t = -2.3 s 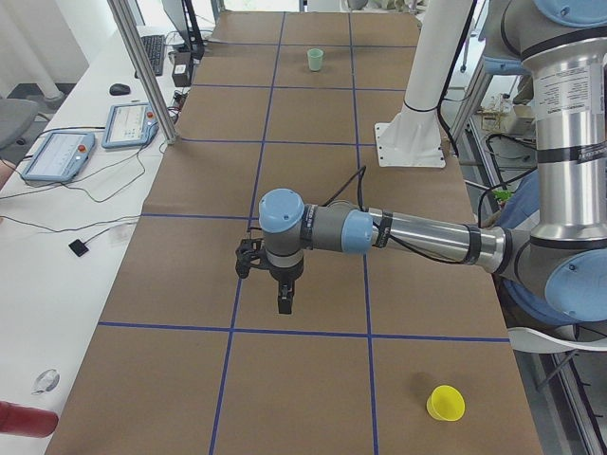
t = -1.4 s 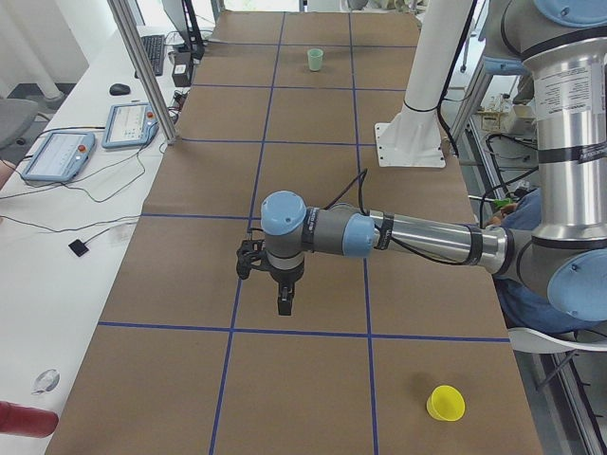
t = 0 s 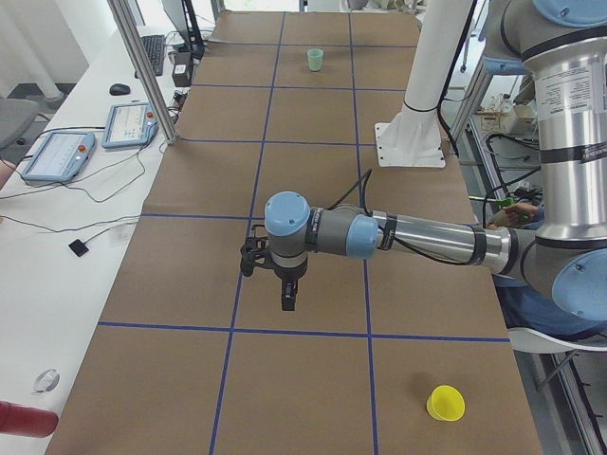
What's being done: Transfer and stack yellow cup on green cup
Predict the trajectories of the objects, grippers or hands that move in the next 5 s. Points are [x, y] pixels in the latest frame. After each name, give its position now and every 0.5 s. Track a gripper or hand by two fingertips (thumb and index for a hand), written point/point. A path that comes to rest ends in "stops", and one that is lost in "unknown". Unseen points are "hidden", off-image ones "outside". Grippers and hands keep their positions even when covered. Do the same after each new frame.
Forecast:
robot's left gripper: [290, 305]/[294, 273] [291, 304]/[290, 272] [297, 296]/[283, 269] [313, 310]/[289, 292] [342, 328]/[311, 322] [377, 341]/[344, 345] [406, 370]/[374, 380] [426, 369]/[397, 383] [436, 376]/[407, 392] [442, 383]/[414, 399] [450, 387]/[423, 405]

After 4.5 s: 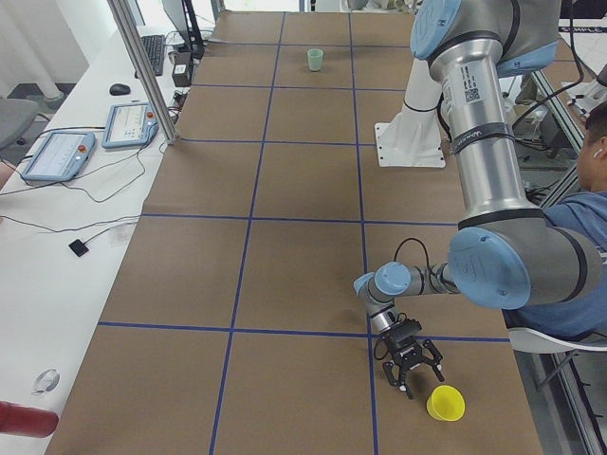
yellow cup: [446, 404] [446, 404] [447, 404] [449, 404] [451, 405] [453, 406] [460, 407] [427, 383] [381, 351] [335, 316] [278, 234]
robot's left gripper: [442, 382]/[414, 399] [450, 387]/[423, 405] [455, 389]/[429, 407] [459, 398]/[432, 416] [460, 403]/[434, 421] [463, 408]/[443, 422] [473, 412]/[452, 427] [465, 396]/[441, 407] [417, 375]/[391, 378] [348, 331]/[328, 327] [280, 249]/[269, 241]

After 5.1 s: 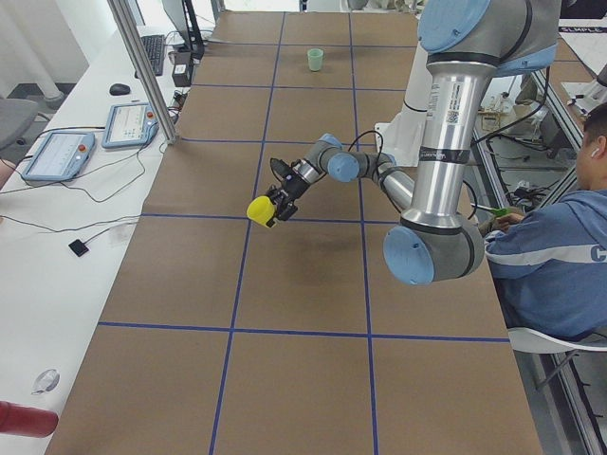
yellow cup: [262, 210] [258, 182] [255, 154] [264, 138] [276, 125] [286, 114] [293, 105] [294, 107] [295, 108] [296, 102] [300, 110]
robot's left gripper: [268, 229]/[260, 219] [251, 185]/[250, 172] [252, 166]/[256, 153] [264, 157]/[270, 145] [276, 139]/[285, 128] [282, 120]/[295, 113] [288, 118]/[303, 113] [291, 123]/[306, 119] [290, 117]/[305, 112] [291, 111]/[306, 108] [296, 120]/[311, 116]
robot's right gripper: [304, 14]/[302, 8] [300, 13]/[299, 8] [299, 14]/[299, 9] [293, 15]/[293, 10] [285, 22]/[287, 17] [285, 38]/[285, 34] [289, 57]/[290, 53] [294, 62]/[296, 59] [302, 70]/[304, 68] [310, 80]/[311, 77] [311, 83]/[312, 80]

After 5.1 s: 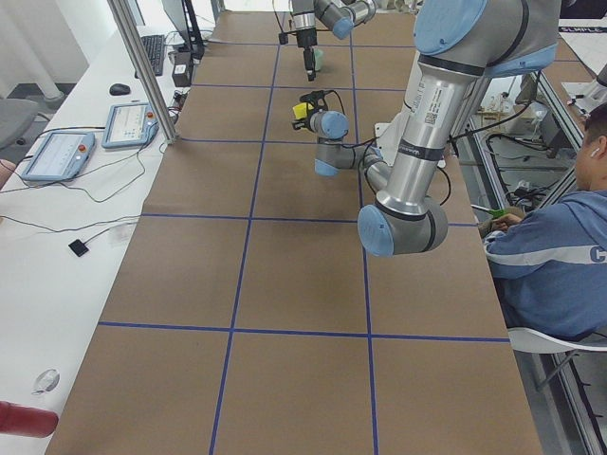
yellow cup: [302, 112] [305, 108] [309, 105] [312, 103] [313, 101] [314, 100] [314, 99] [315, 97] [315, 93] [309, 80] [294, 62]
robot's left gripper: [297, 122]/[312, 117] [300, 117]/[315, 113] [304, 117]/[319, 112] [308, 114]/[323, 109] [309, 110]/[324, 106] [309, 108]/[324, 104] [309, 108]/[324, 104] [309, 106]/[326, 102] [308, 105]/[330, 100] [309, 109]/[331, 103] [307, 113]/[328, 106]
robot's right gripper: [311, 83]/[312, 81] [310, 87]/[311, 84] [310, 92]/[311, 90] [309, 96]/[311, 93] [315, 98]/[317, 95] [318, 99]/[320, 97] [319, 100]/[320, 99] [320, 98]/[320, 98] [319, 95]/[319, 95] [308, 76]/[308, 76] [288, 55]/[289, 55]

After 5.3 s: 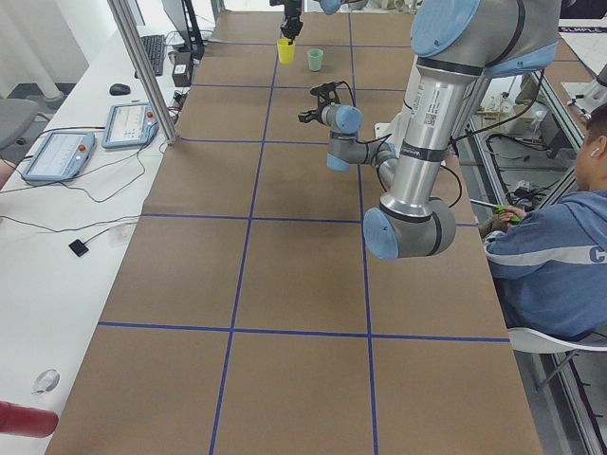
yellow cup: [285, 51] [295, 48] [305, 44] [314, 41] [314, 42] [314, 45] [315, 53] stops
person's hand: [504, 210]/[497, 217] [501, 214]/[495, 220] [499, 217]/[494, 222] [497, 221]/[492, 225] [497, 221]/[492, 225] [498, 220]/[493, 224] [503, 212]/[496, 218] [502, 211]/[496, 218] [501, 213]/[495, 219] stops
robot's left gripper: [303, 114]/[323, 107] [300, 117]/[321, 111] [299, 119]/[320, 113] [300, 122]/[320, 115] [300, 123]/[320, 115] [300, 122]/[320, 115] [298, 123]/[318, 116] [298, 123]/[318, 116] [275, 141]/[294, 134] [239, 191]/[256, 181] [229, 220]/[242, 201]
robot's right gripper: [290, 50]/[290, 50] [300, 35]/[300, 34] [312, 33]/[312, 33] [315, 39]/[315, 39] [315, 41]/[316, 41] [315, 43]/[315, 42] [315, 44]/[316, 43] [314, 45]/[317, 41] [306, 45]/[310, 39] [300, 44]/[305, 36] [292, 39]/[296, 31]

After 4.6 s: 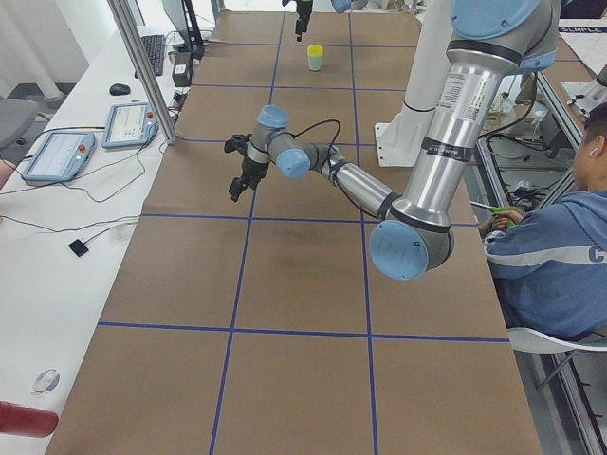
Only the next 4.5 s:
robot's left gripper: [235, 201]/[252, 190] [231, 222]/[242, 201] [237, 244]/[245, 216] [262, 300]/[268, 269] [265, 308]/[271, 277] [266, 311]/[272, 279] [272, 317]/[279, 285] [270, 315]/[278, 284] [269, 312]/[276, 280] [270, 310]/[278, 279]
robot's right gripper: [298, 44]/[303, 36] [291, 36]/[295, 28] [290, 24]/[292, 16] [291, 20]/[292, 12] [293, 16]/[295, 7] stops

